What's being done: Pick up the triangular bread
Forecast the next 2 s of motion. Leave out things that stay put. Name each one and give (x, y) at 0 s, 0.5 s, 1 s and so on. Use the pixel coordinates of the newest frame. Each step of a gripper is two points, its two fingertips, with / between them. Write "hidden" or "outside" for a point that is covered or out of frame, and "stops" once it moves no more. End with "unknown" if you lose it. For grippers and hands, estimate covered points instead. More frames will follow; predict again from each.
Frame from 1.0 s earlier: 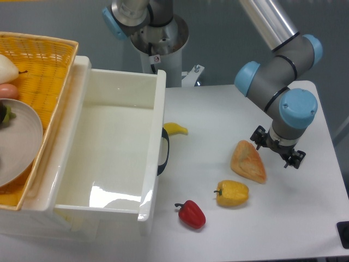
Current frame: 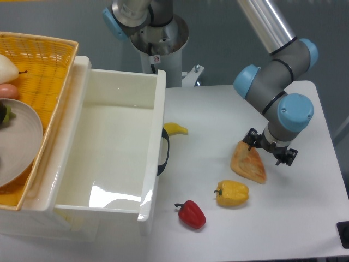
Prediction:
triangular bread: (248, 163) (247, 164) (250, 164) (258, 161) (262, 160)
robot gripper: (249, 150)/(277, 164) (244, 153)/(270, 166) (247, 154)/(268, 164) (258, 153)/(270, 158) (266, 152)/(271, 155)

